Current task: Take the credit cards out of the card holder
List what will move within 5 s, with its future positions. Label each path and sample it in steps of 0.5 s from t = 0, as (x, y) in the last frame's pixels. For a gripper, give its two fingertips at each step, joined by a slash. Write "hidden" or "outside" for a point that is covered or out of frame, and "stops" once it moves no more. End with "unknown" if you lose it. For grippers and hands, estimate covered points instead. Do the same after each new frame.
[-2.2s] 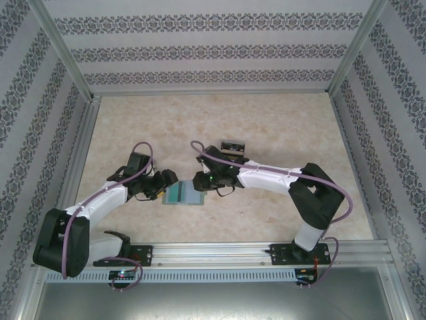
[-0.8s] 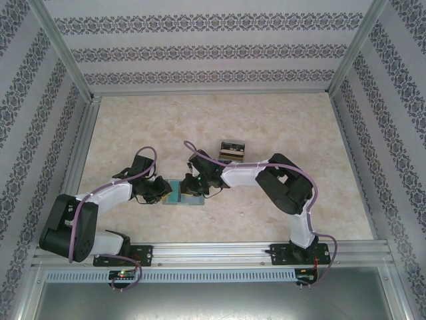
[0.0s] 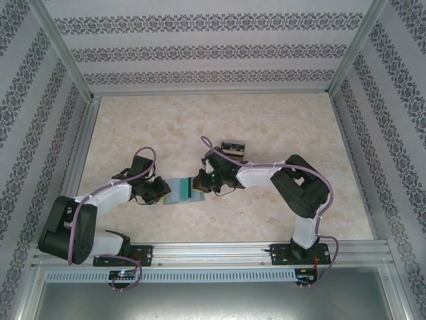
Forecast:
teal credit card: (186, 189) (200, 180) (222, 155) (229, 161) (230, 163) (230, 163) (230, 163) (230, 163) hidden (230, 163) (230, 163)
robot's left gripper: (167, 193)/(169, 191) (166, 193)/(169, 191) (161, 186)/(176, 174) (159, 186)/(175, 174) (158, 186)/(175, 174) (158, 186)/(175, 174) (158, 186)/(175, 174) (158, 186)/(175, 174) (164, 190)/(178, 179) (166, 192)/(180, 182) (170, 193)/(182, 182)
robot's right gripper: (192, 185)/(193, 185) (205, 178)/(206, 178) (226, 151)/(226, 151) (228, 160)/(228, 159) (230, 162)/(230, 161) (229, 163)/(229, 162) (231, 162)/(232, 158) (231, 157)/(233, 154) (209, 167)/(211, 166) (196, 188)/(199, 187) (193, 189)/(196, 189)

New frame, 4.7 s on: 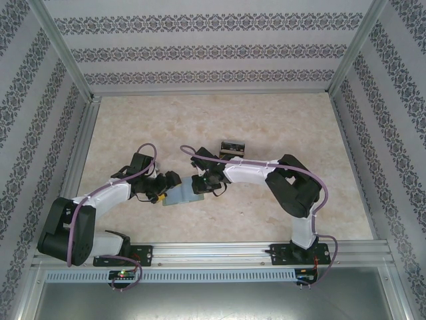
robot's left gripper: (167, 194)/(180, 183) (171, 191)/(183, 180) (173, 185)/(184, 173) (165, 193)/(178, 181) (166, 195)/(179, 183) (165, 187)/(178, 176) (168, 191)/(182, 180) (172, 190)/(185, 179) (176, 188)/(189, 177) (157, 171)/(175, 160) (125, 160)/(148, 150)
robot's right gripper: (195, 189)/(198, 188) (193, 189)/(195, 189) (193, 189)/(195, 189) (199, 190)/(202, 190) (202, 192)/(206, 192) (202, 192)/(206, 192) (202, 192)/(206, 192) (202, 192)/(206, 192) (202, 192)/(206, 192) (209, 179)/(215, 178) (254, 152)/(279, 154)

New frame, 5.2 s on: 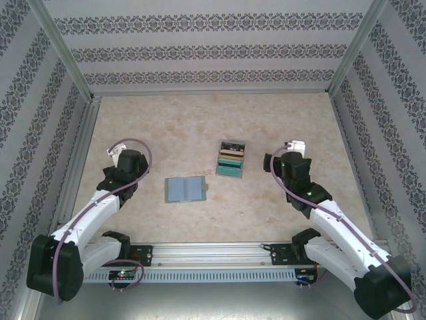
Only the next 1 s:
robot's left gripper: (114, 167)/(138, 159) (112, 159)/(134, 153) (126, 152)/(148, 151)
robot's right gripper: (273, 152)/(299, 156) (293, 150)/(317, 156) (281, 144)/(304, 146)

